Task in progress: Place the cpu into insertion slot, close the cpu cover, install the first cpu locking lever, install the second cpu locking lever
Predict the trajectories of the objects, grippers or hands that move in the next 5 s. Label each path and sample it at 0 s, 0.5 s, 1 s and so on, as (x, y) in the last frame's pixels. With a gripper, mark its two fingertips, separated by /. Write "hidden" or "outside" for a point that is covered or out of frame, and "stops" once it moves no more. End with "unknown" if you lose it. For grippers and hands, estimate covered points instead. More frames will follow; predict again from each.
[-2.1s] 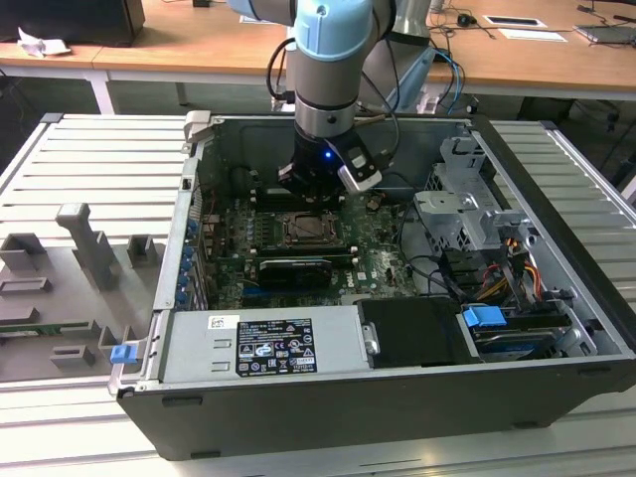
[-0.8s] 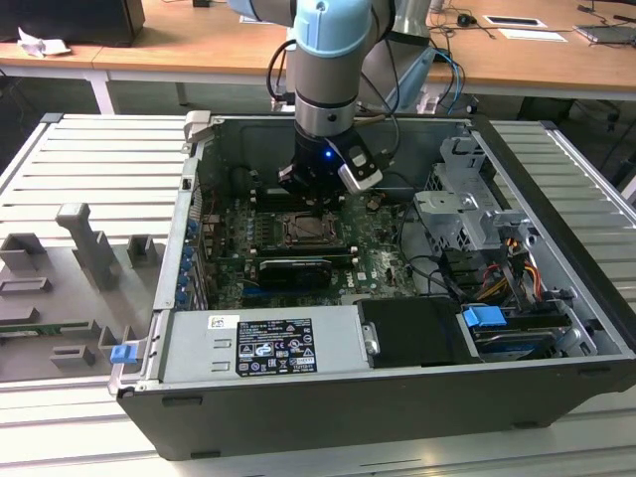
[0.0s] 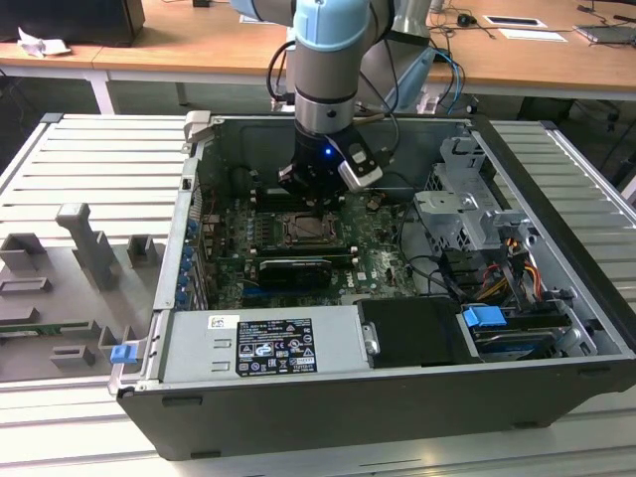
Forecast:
gripper: (317, 218)/(317, 218) (318, 217)/(317, 217) (318, 212)/(317, 212) (313, 204)/(312, 204) (308, 197)/(308, 197) (308, 196)/(307, 196) (308, 197)/(308, 197) (308, 199)/(308, 199) (310, 199)/(310, 199) stops

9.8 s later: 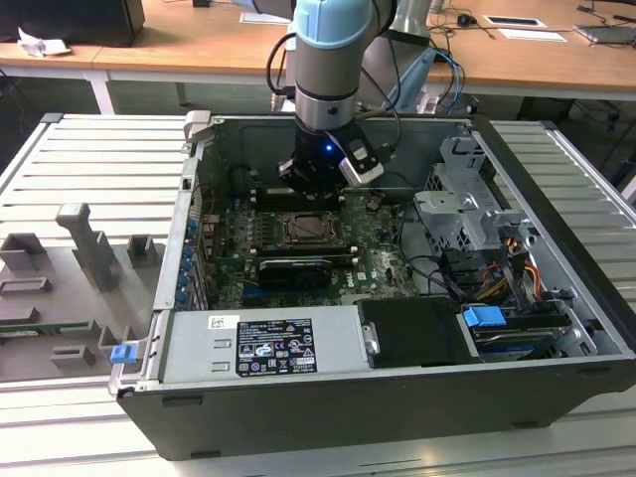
gripper: (318, 211)/(318, 211) (318, 212)/(318, 212) (318, 213)/(318, 213) (319, 215)/(318, 215) (319, 213)/(319, 214) (320, 207)/(319, 207) (320, 209)/(320, 209) (320, 211)/(320, 211) (321, 208)/(321, 209) (322, 201)/(321, 201) (323, 198)/(322, 198)

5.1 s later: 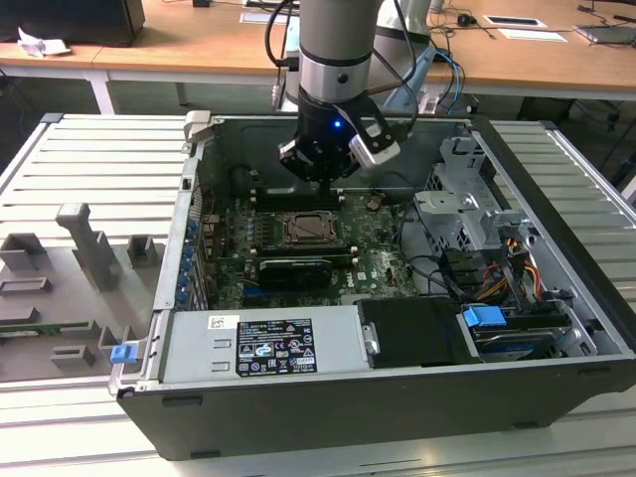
gripper: (323, 199)/(322, 199) (323, 202)/(323, 202) (324, 206)/(324, 206) (325, 206)/(324, 206) (320, 215)/(319, 215) (318, 223)/(317, 223) (316, 226)/(316, 226) stops

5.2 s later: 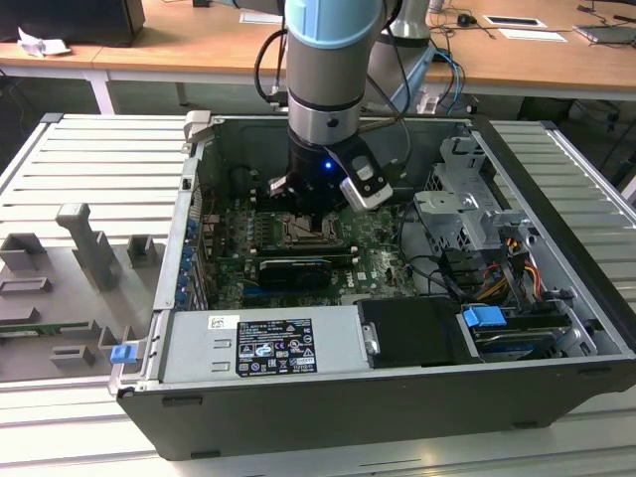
second cpu locking lever: (309, 232) (309, 232) (308, 235) (307, 239) (307, 241) stops
gripper: (316, 232)/(316, 232) (313, 236)/(313, 236) (302, 239)/(301, 239) (297, 246)/(296, 246) (296, 247)/(296, 247) (296, 248)/(295, 248) (295, 248)/(295, 248) stops

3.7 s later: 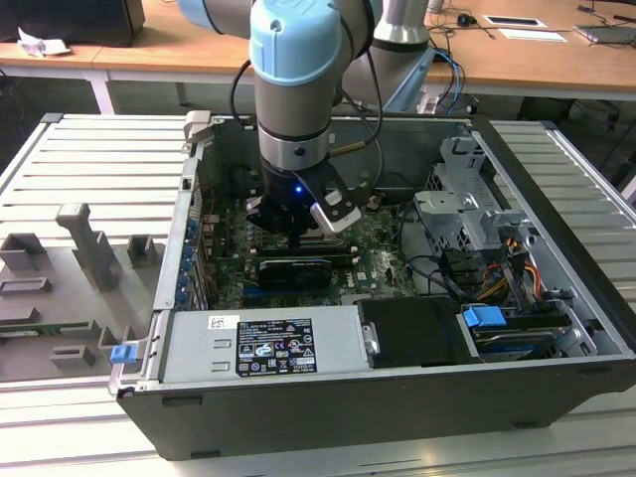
gripper: (295, 248)/(294, 248) (294, 248)/(294, 248) (292, 249)/(291, 249) (290, 250)/(289, 250) (285, 251)/(285, 251) (284, 252)/(283, 252) (284, 250)/(283, 251) (284, 248)/(283, 248) (283, 246)/(283, 246) (283, 244)/(283, 244) (283, 240)/(283, 240)

